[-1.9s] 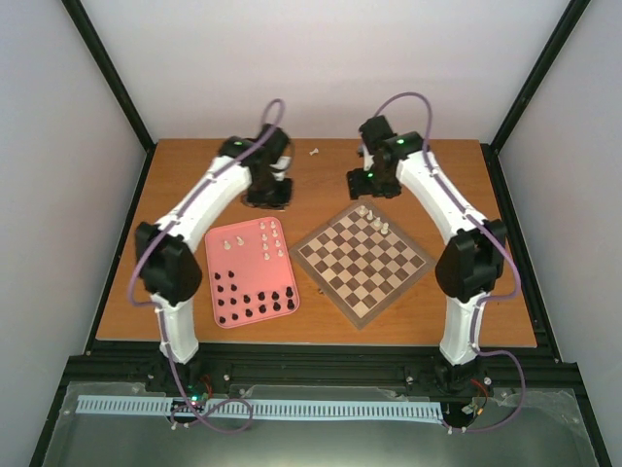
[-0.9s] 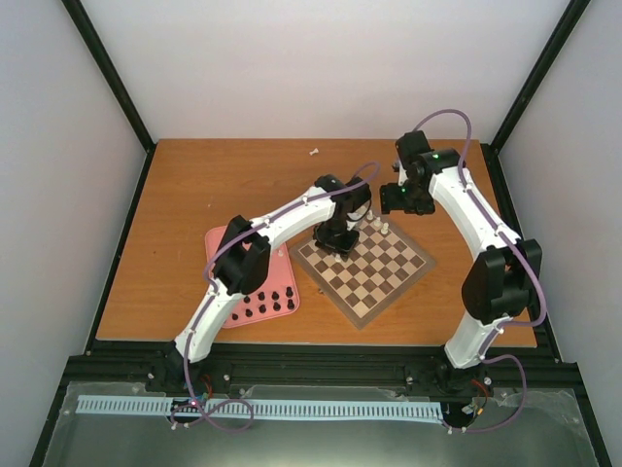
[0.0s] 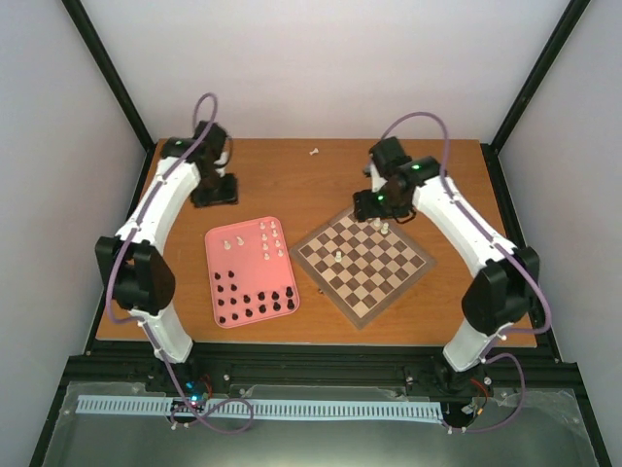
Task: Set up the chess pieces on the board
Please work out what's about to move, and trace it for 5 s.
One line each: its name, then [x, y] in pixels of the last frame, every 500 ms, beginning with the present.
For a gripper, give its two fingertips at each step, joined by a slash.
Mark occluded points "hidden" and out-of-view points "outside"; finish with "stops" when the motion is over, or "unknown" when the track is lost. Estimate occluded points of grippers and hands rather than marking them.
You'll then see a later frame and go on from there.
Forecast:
white chess bishop: [226, 245] [226, 245] [226, 245] [226, 245] [225, 241] [231, 234] [254, 230] [279, 230] [307, 232] [317, 242] [322, 246]
robot's left gripper: [215, 205]/[236, 204] [214, 243]/[230, 240] [222, 244]/[233, 242] [224, 244]/[231, 243] [224, 243]/[227, 243] [223, 230]/[226, 229] [248, 229]/[251, 228] [268, 230]/[271, 230] [311, 231]/[314, 232] [322, 242]/[325, 243] [321, 246]/[327, 247]
robot's right gripper: [356, 216]/[384, 213] [326, 243]/[352, 238] [325, 242]/[351, 237] [323, 241]/[349, 235] [324, 241]/[350, 235] [331, 252]/[349, 248] [338, 259]/[346, 257] [343, 254]/[346, 253] [384, 235]/[387, 235] [397, 237]/[401, 237] [397, 239]/[400, 238]

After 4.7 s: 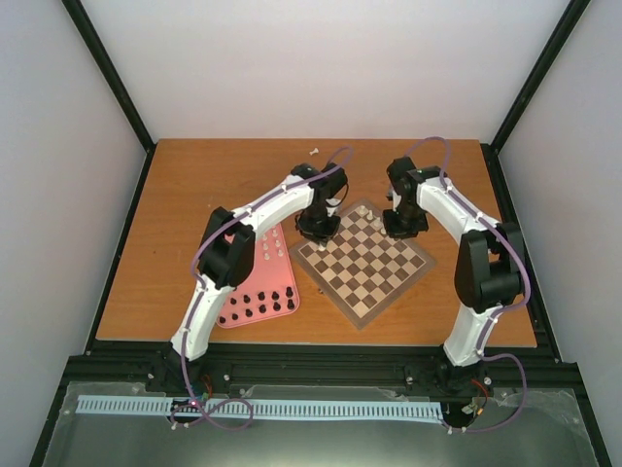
robot's left gripper: [322, 245]/[326, 246] [321, 244]/[330, 246] [320, 239]/[334, 243] [319, 235]/[334, 239] [314, 231]/[329, 236] [311, 235]/[327, 239] [292, 217]/[312, 221] [222, 218]/[244, 215] [232, 235]/[250, 232] [237, 241]/[248, 238] [238, 243]/[246, 241]
robot's right gripper: [397, 238]/[400, 238] [396, 236]/[399, 236] [394, 238]/[398, 238] [393, 237]/[396, 237] [393, 238]/[396, 237] [389, 239]/[400, 238] [386, 218]/[410, 217] [335, 220]/[358, 215] [320, 233]/[342, 227] [319, 233]/[341, 228] [316, 238]/[338, 232]

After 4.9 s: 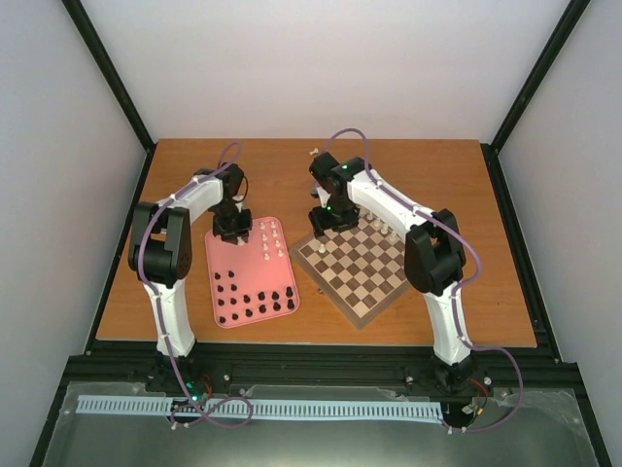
white chess bishop: [322, 248] [322, 248] [322, 248] hidden hidden hidden hidden hidden hidden hidden [402, 242]
white chess knight: [240, 240] [240, 240] [238, 239] [235, 232] [236, 232] [237, 232] hidden [324, 238] [325, 244] [325, 247] [326, 249]
robot's left gripper: [238, 243]/[246, 241] [238, 243]/[241, 243] [237, 242]/[240, 241] [235, 233]/[237, 232] [236, 232]/[239, 231] [242, 233]/[245, 233] [277, 222]/[280, 222] [317, 233]/[320, 233] [325, 249]/[328, 249] [324, 251]/[328, 252] [323, 251]/[332, 254]
robot's right gripper: [316, 237]/[338, 232] [316, 241]/[336, 235] [319, 251]/[332, 246] [319, 258]/[327, 255] [317, 252]/[325, 249] [322, 250]/[325, 248] [334, 235]/[337, 235] [394, 239]/[397, 239] [407, 240]/[410, 240] [405, 241]/[408, 241] [402, 244]/[405, 244]

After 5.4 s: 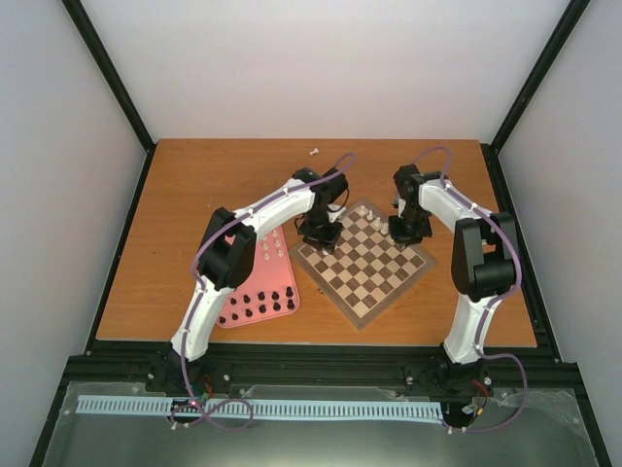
robot's left gripper: [322, 251]/[332, 254] [322, 250]/[333, 253] [309, 221]/[330, 227] [233, 217]/[253, 216] [240, 220]/[258, 219] stops
robot's right gripper: [401, 246]/[405, 245] [396, 246]/[411, 246] [395, 222]/[417, 221] [334, 221]/[354, 216] [316, 246]/[330, 241] [321, 253]/[331, 249] [324, 254]/[331, 251] [327, 252]/[330, 251] [366, 230]/[369, 230] [411, 250]/[414, 250] [409, 249]/[412, 250]

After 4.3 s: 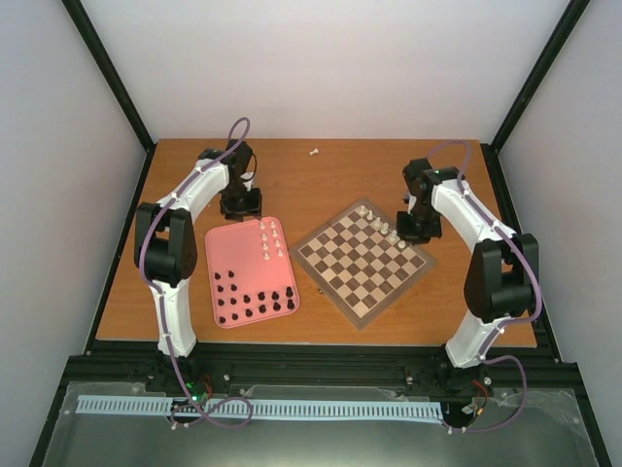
robot's left gripper: [244, 220]/[261, 219] [244, 220]/[261, 218] [244, 219]/[262, 217] [244, 219]/[262, 217] [243, 219]/[262, 217] [232, 213]/[265, 210] [182, 222]/[214, 209] [185, 225]/[216, 211] stops
robot's right gripper: [408, 244]/[411, 244] [408, 250]/[411, 250] [409, 250]/[412, 250] [408, 253]/[413, 253] [403, 254]/[423, 254] [379, 206]/[404, 205] [297, 230]/[314, 222] [273, 259]/[286, 250] [274, 260]/[286, 252] [276, 257]/[285, 251] [278, 256]/[281, 254]

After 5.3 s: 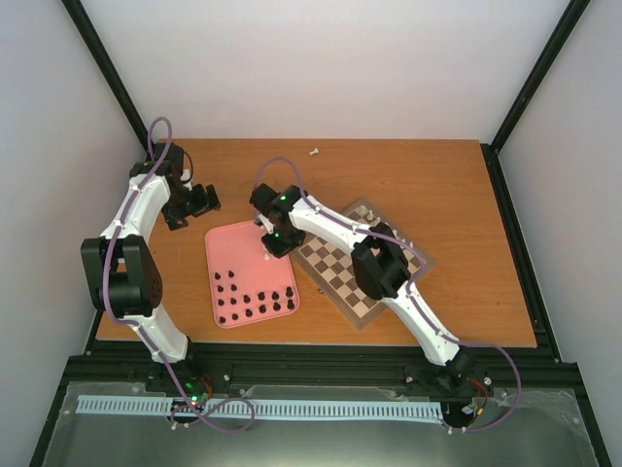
robot's right gripper: [280, 254]/[282, 252] [303, 223]/[305, 223] [347, 223]/[349, 222] [352, 219]/[354, 218] [353, 215]/[355, 214] [352, 216]/[358, 214] [349, 216]/[359, 213] [313, 207]/[325, 203] [267, 247]/[277, 240] [257, 260]/[266, 254] [261, 259]/[270, 252]

